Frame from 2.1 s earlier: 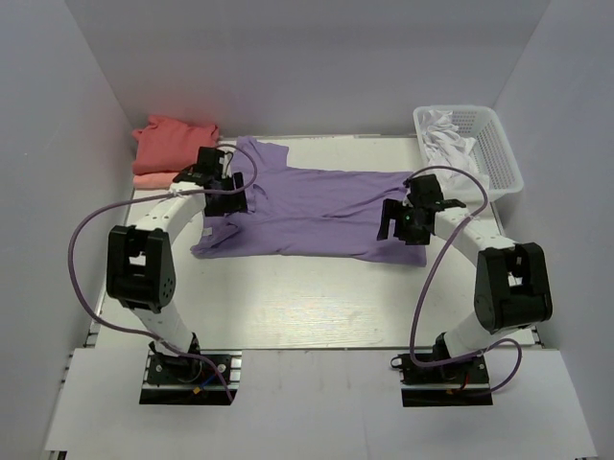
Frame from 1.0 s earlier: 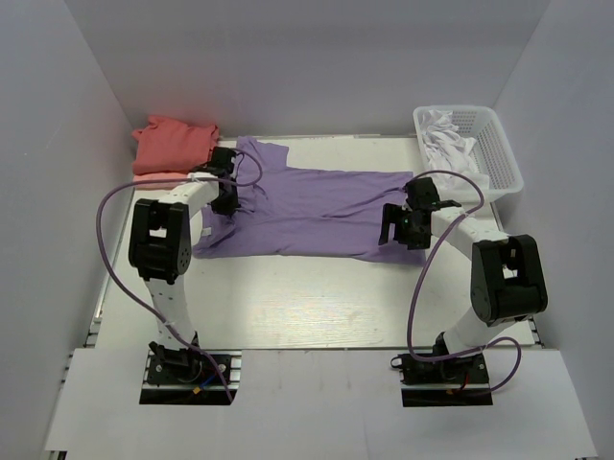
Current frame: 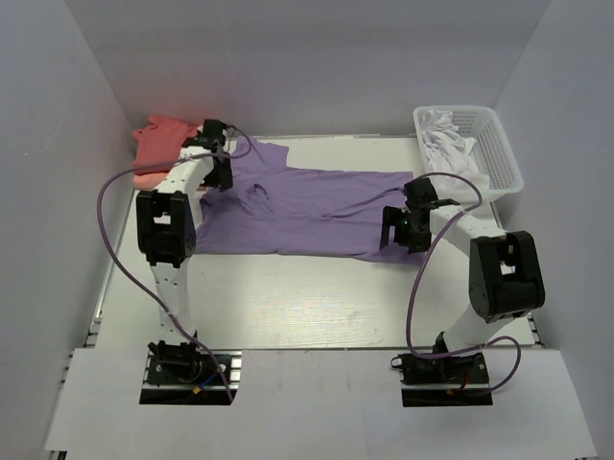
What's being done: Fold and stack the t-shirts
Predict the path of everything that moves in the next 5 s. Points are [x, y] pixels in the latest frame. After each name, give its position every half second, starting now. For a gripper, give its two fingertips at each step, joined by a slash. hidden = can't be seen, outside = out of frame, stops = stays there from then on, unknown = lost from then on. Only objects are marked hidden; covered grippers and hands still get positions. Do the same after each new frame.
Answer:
purple t-shirt: [307, 211] [307, 211] [305, 215] [305, 239] [307, 260] stops
robot's left gripper: [188, 190]/[218, 189] [196, 213]/[225, 202] [206, 252]/[233, 238] [206, 314]/[229, 289] [211, 253]/[236, 233] [221, 262]/[250, 249] [228, 257]/[255, 242] [233, 251]/[244, 246] [234, 254]/[234, 254] [231, 241]/[231, 241] [226, 245]/[226, 245]
robot's right gripper: [381, 246]/[409, 250] [378, 235]/[405, 239] [376, 245]/[402, 252] [390, 272]/[416, 283] [401, 247]/[429, 258] [391, 260]/[418, 270] [390, 262]/[417, 272] [392, 262]/[419, 271] stops

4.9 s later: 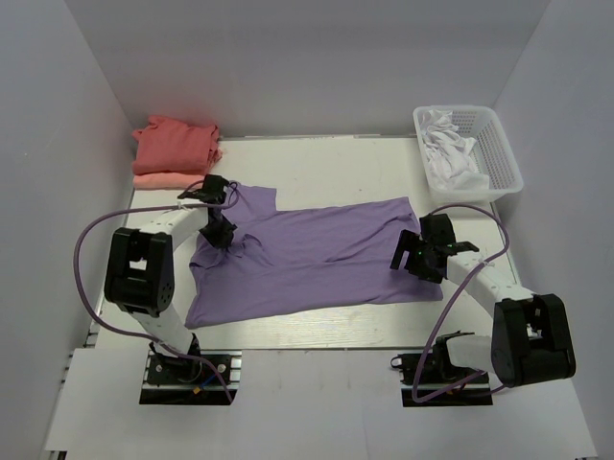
robot's left gripper: [227, 245]/[227, 245] [223, 238]/[224, 237] [210, 226]/[212, 225] [211, 225]/[238, 210] [209, 236]/[241, 237] [221, 237]/[252, 245] [219, 240]/[245, 248] [224, 227]/[227, 228] [227, 217]/[227, 217] [217, 192]/[239, 200] [214, 221]/[245, 213]
robot's right gripper: [393, 266]/[420, 275] [394, 266]/[422, 275] [395, 269]/[423, 277] [395, 269]/[423, 277] [394, 268]/[422, 276] [393, 267]/[421, 274] [394, 266]/[422, 274] [394, 266]/[422, 274] [394, 266]/[422, 274] [394, 268]/[422, 275] [393, 252]/[421, 259]

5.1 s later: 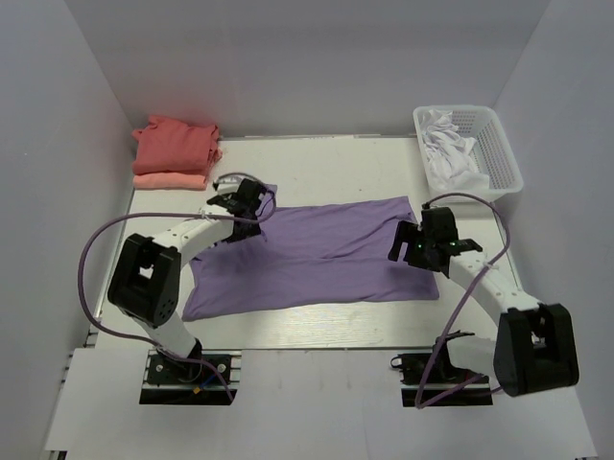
purple t-shirt: [306, 256] [305, 258] [306, 269] [306, 269] [306, 269] [306, 269] [306, 269] [306, 269] [306, 267] [306, 268] [310, 275]
robot's left gripper: [214, 241]/[244, 233] [212, 285]/[240, 269] [211, 267]/[239, 250] [211, 188]/[237, 175] [202, 194]/[222, 184] [219, 193]/[222, 192] [225, 202]/[225, 202] [225, 202]/[225, 202] [223, 199]/[223, 199] [216, 216]/[216, 216] [210, 242]/[210, 242]
robot's right gripper: [390, 255]/[418, 262] [388, 264]/[415, 274] [398, 259]/[426, 269] [389, 206]/[417, 214] [388, 207]/[416, 215] [388, 205]/[415, 212] [390, 214]/[417, 222] [385, 204]/[412, 210] [397, 205]/[397, 205] [400, 209]/[400, 209] [405, 217]/[405, 217]

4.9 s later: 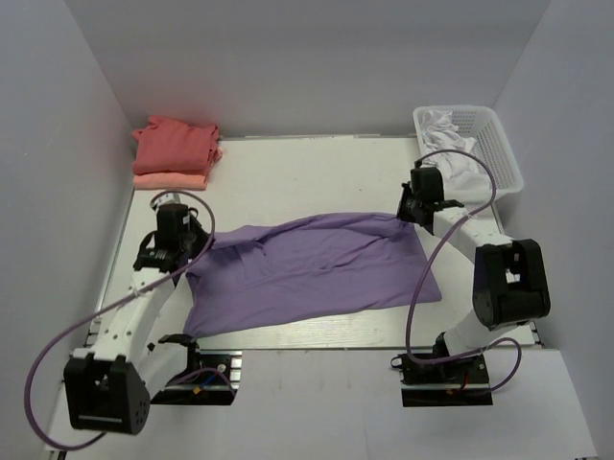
robot's left gripper: [211, 237]/[211, 237] [210, 260]/[210, 260] [216, 289]/[217, 288] [205, 299]/[225, 272] [217, 275]/[238, 252] [215, 280]/[237, 258] [210, 272]/[234, 251] [229, 243]/[254, 227] [248, 247]/[263, 241] [246, 251]/[254, 248] [238, 249]/[252, 244]
robot's right gripper: [402, 212]/[402, 212] [410, 214]/[410, 214] [419, 239]/[431, 244] [411, 234]/[439, 248] [372, 238]/[398, 243] [404, 248]/[430, 261] [413, 221]/[440, 234] [388, 250]/[413, 260] stops

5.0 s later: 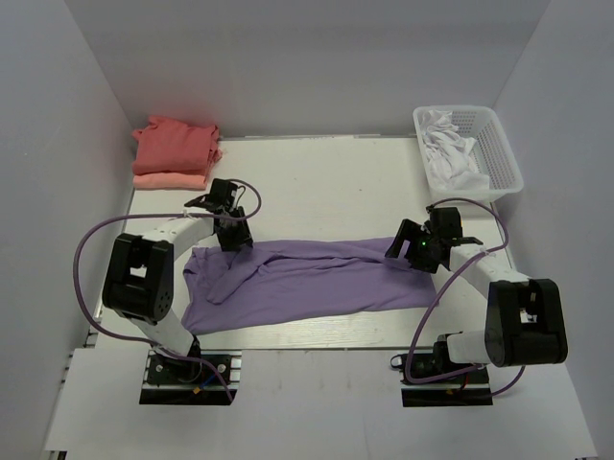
purple t-shirt: [308, 282] [308, 282] [308, 282] [309, 283] [309, 284] [309, 284] [309, 284] [305, 277] [316, 259] [322, 247] [312, 250]
robot's left gripper: [239, 249]/[252, 244] [252, 246]/[253, 246] [257, 249]/[257, 249] [280, 279]/[280, 279] [292, 292]/[310, 289] [255, 271]/[288, 260] [224, 280]/[253, 264] [219, 277]/[245, 260] [250, 219]/[277, 208] [319, 168]/[342, 159] [321, 165]/[343, 154]
robot's right gripper: [387, 254]/[412, 264] [387, 254]/[412, 264] [387, 254]/[411, 264] [385, 253]/[409, 263] [384, 252]/[408, 262] [393, 251]/[418, 261] [387, 240]/[412, 248] [378, 233]/[401, 245] [372, 265]/[397, 273] [320, 333]/[338, 320] [308, 364]/[320, 341]

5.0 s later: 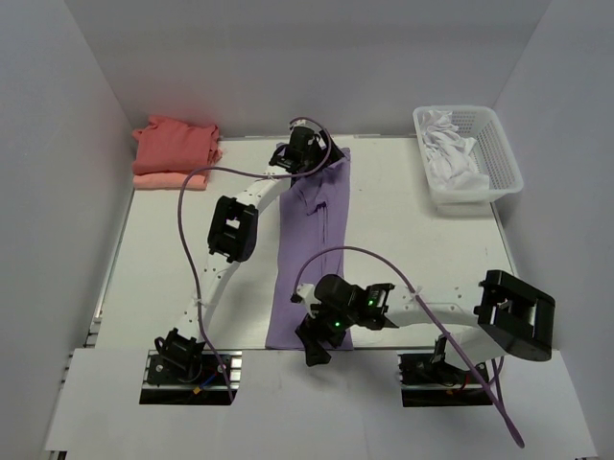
purple t-shirt: [312, 250] [314, 246] [314, 245] [314, 245] [314, 245] [314, 245] [314, 245] [314, 240] [314, 226] [314, 211] [313, 207]
robot's left gripper: [322, 166]/[343, 154] [313, 161]/[336, 151] [285, 151]/[315, 143] [256, 299]/[286, 292] [259, 323]/[289, 317] [260, 347]/[286, 347] [271, 346]/[284, 345] [281, 345]/[281, 345] [295, 274]/[295, 274] [283, 230]/[283, 230] [280, 214]/[280, 214]
robot's right gripper: [307, 364]/[319, 341] [312, 347]/[329, 323] [323, 324]/[347, 308] [346, 335]/[370, 327] [346, 333]/[356, 331] [351, 333]/[351, 333] [353, 336]/[353, 336] [351, 332]/[351, 332] [353, 277]/[353, 277] [350, 226]/[350, 226] [346, 206]/[346, 206]

